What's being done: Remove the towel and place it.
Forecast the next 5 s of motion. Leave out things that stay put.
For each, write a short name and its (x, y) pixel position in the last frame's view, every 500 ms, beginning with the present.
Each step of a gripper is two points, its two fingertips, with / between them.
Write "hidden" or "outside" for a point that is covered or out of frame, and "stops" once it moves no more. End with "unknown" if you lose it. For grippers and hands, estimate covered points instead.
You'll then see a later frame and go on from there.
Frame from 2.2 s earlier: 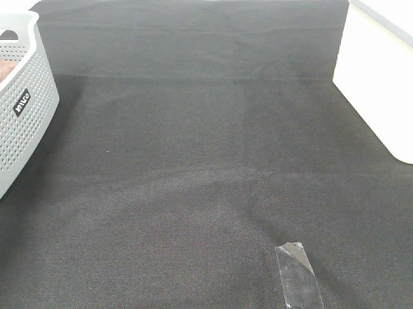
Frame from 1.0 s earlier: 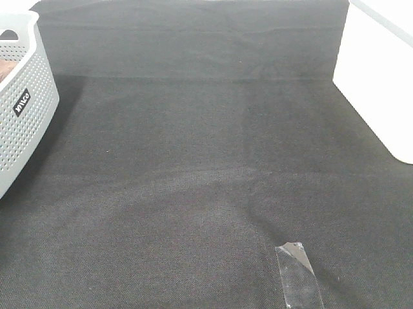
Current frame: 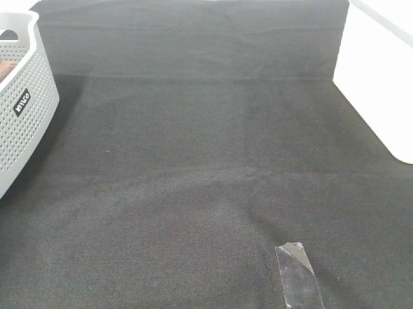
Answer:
brown towel: (5, 70) (7, 56) (6, 44) (40, 48) (82, 61) (94, 62) (92, 61) (91, 55) (104, 61) (108, 63) (102, 48)
right gripper: outside outside outside (392, 130)/(398, 111) (322, 92)/(331, 70) (205, 80)/(217, 53) (148, 97)/(167, 64) (138, 104)/(163, 69) (141, 98)/(153, 83) (149, 79)/(153, 73) outside

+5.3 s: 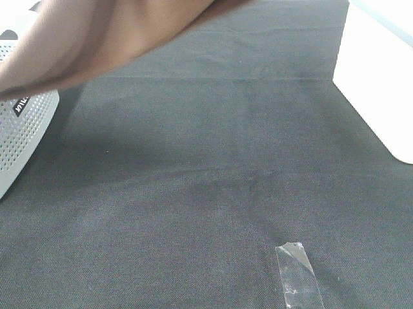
brown towel: (97, 36) (203, 60) (246, 61) (194, 62) (217, 51) (196, 49) (189, 48) (197, 49) (206, 50) (209, 49) (206, 68)

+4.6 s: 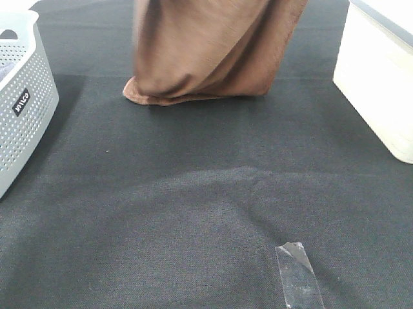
brown towel: (210, 48) (205, 72) (200, 117) (204, 179) (212, 214) (211, 222) stops
left gripper: outside (79, 62)/(88, 53) (39, 103)/(46, 95) (17, 212)/(21, 204) outside outside outside outside (98, 241)/(111, 233) (95, 217)/(113, 210) (89, 177)/(117, 172)
right gripper: outside outside (408, 122)/(410, 130) (402, 195)/(405, 203) outside outside outside outside (350, 185)/(401, 194) (334, 167)/(381, 175) (308, 136)/(348, 144)

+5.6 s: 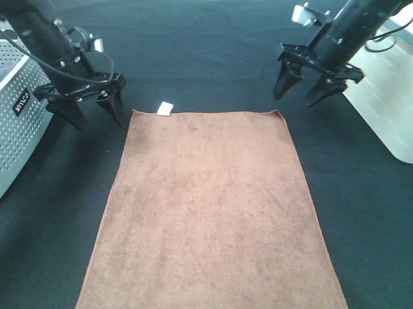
brown towel: (210, 222) (210, 222) (210, 222) (210, 222) (211, 221) (212, 215) (213, 199) (214, 191) (214, 197) (214, 199) (214, 206)
left gripper: (83, 129)/(122, 126) (115, 123)/(146, 119) (129, 125)/(156, 123) (141, 125)/(162, 124) (147, 122)/(158, 121) (151, 108)/(155, 106) (151, 72)/(155, 70) (152, 57)/(155, 55) (151, 71)/(155, 69) (151, 76)/(155, 74) (151, 88)/(155, 86)
right gripper: (276, 98)/(308, 106) (265, 118)/(293, 124) (262, 119)/(290, 123) (262, 119)/(285, 121) (267, 116)/(278, 116) (270, 100)/(274, 99) (272, 58)/(276, 58) (273, 41)/(277, 41) (270, 59)/(274, 59) (269, 65)/(273, 65) (268, 71)/(273, 73)

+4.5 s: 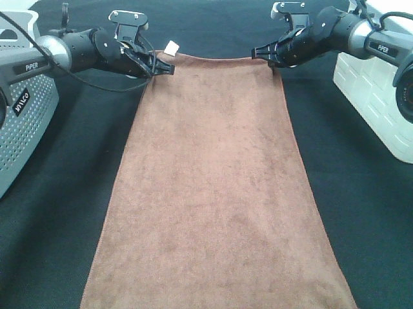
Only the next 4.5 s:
left gripper: (151, 77)/(155, 75) (150, 89)/(155, 87) (152, 79)/(160, 76) (151, 52)/(163, 50) outside outside outside outside outside outside
right gripper: (269, 65)/(273, 66) (268, 71)/(273, 73) (263, 59)/(282, 60) (260, 37)/(294, 37) outside outside outside outside outside outside

